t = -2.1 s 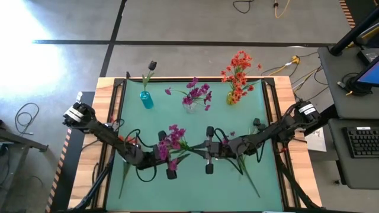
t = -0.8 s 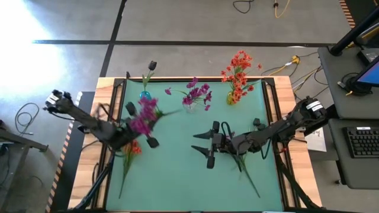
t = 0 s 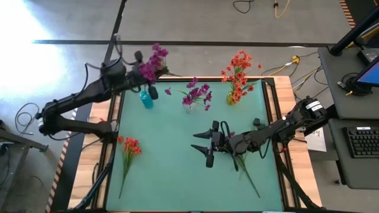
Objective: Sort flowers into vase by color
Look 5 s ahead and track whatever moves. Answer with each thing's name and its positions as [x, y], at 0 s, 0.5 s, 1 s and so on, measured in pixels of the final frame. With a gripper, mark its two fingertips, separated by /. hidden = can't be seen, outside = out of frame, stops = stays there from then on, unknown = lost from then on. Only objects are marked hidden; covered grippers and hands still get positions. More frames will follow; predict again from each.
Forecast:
purple flower sprig: [156, 65] [165, 68] [172, 71] [177, 73] [181, 76] [181, 76] [182, 76] [184, 81] [186, 87] [185, 84] [185, 82]
robot's left gripper: [168, 69]/[168, 69] [177, 74]/[177, 74] [178, 76]/[178, 76] [181, 79]/[182, 79] [184, 83]/[184, 83] [183, 82]/[183, 82] [184, 83]/[184, 83] [185, 83]/[186, 85] [183, 81]/[185, 91] [174, 74]/[178, 87] [168, 81]/[171, 94]
robot's right gripper: [192, 144]/[193, 136] [190, 138]/[192, 130] [202, 92]/[210, 85] [236, 56]/[247, 52] [228, 84]/[238, 77] [226, 95]/[236, 88] stops

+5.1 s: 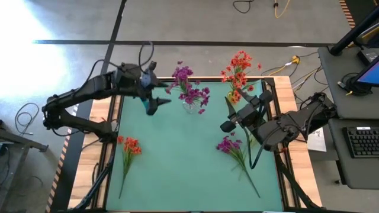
robot's left gripper: [169, 87]/[171, 100] [168, 119]/[170, 133] [162, 139]/[166, 152] [162, 146]/[166, 159] [154, 155]/[160, 167] [141, 157]/[150, 167] [129, 161]/[140, 169] [125, 166]/[137, 171] [123, 163]/[135, 167] [126, 164]/[138, 168] [126, 164]/[138, 167]
robot's right gripper: [226, 97]/[235, 90] [213, 118]/[218, 109] [214, 128]/[217, 118] [215, 135]/[217, 126] [215, 137]/[217, 128] [216, 137]/[218, 128] [216, 137]/[218, 128] [215, 133]/[218, 123] [215, 133]/[218, 123] [228, 100]/[236, 92] [221, 109]/[228, 100]

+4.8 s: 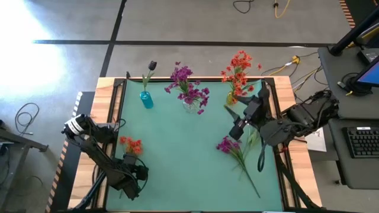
orange flower sprig: [130, 157] [130, 157] [127, 156] [128, 156] [132, 157] [139, 157] [150, 160] [162, 163] [170, 164] [177, 166] [188, 155]
robot's left gripper: [127, 164]/[138, 167] [126, 164]/[138, 168] [124, 164]/[135, 167] [125, 164]/[135, 167] [129, 165]/[129, 165] [136, 166]/[136, 166] [150, 168]/[150, 168] [163, 169]/[163, 169] [165, 163]/[165, 163] [170, 167]/[170, 167] [181, 152]/[181, 152]
robot's right gripper: [224, 106]/[231, 97] [220, 110]/[227, 101] [220, 110]/[227, 101] [220, 110]/[227, 101] [220, 110]/[227, 101] [222, 105]/[229, 97] [241, 78]/[251, 72] [213, 114]/[218, 105] [207, 147]/[209, 138] [197, 166]/[196, 155] [191, 163]/[190, 153]

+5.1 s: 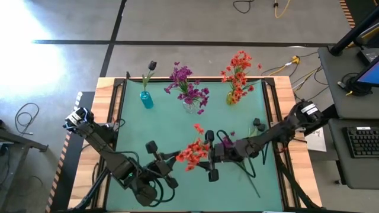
orange flower sprig: [190, 152] [195, 148] [197, 140] [198, 136] [205, 122] [224, 109] [232, 101] [235, 83] [239, 73] stops
robot's left gripper: [181, 152]/[181, 152] [183, 146]/[183, 146] [186, 140]/[186, 140] [186, 137]/[188, 140] [183, 134]/[188, 142] [183, 131]/[187, 139] [180, 130]/[184, 138] [168, 124]/[172, 131] [165, 122]/[169, 129] stops
robot's right gripper: [190, 161]/[189, 151] [188, 162]/[187, 147] [185, 147]/[185, 134] [185, 140]/[185, 138] [196, 125]/[197, 125] [218, 112]/[219, 112] [222, 105]/[223, 105] [226, 88]/[227, 88] [235, 75]/[235, 75] stops

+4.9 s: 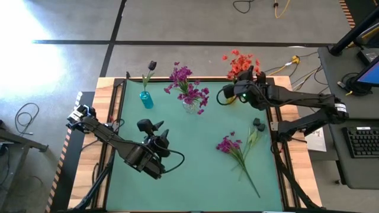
robot's right gripper: [236, 75]/[237, 75] [236, 76]/[236, 76] [235, 78]/[236, 77] [234, 79]/[237, 78] [233, 79]/[238, 77] [232, 78]/[239, 75] [233, 78]/[241, 74] [232, 81]/[244, 75] [231, 83]/[243, 76] [239, 86]/[252, 80] [237, 91]/[248, 85]

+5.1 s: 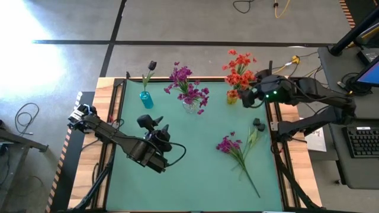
robot's left gripper: [163, 117]/[168, 124] [173, 135]/[175, 144] [185, 160]/[185, 168] [170, 167]/[172, 174] [168, 169]/[169, 176] [167, 168]/[168, 175] [168, 166]/[170, 173] [170, 167]/[171, 174] [171, 167]/[172, 174] [170, 167]/[172, 174] [177, 166]/[178, 174]
robot's right gripper: [237, 91]/[248, 84] [234, 111]/[239, 102] [229, 144]/[234, 134] [235, 154]/[242, 142] [221, 160]/[224, 147] [221, 159]/[225, 146] [222, 160]/[226, 146] [221, 157]/[225, 145] [219, 156]/[222, 143] [217, 156]/[224, 145] [239, 160]/[248, 149]

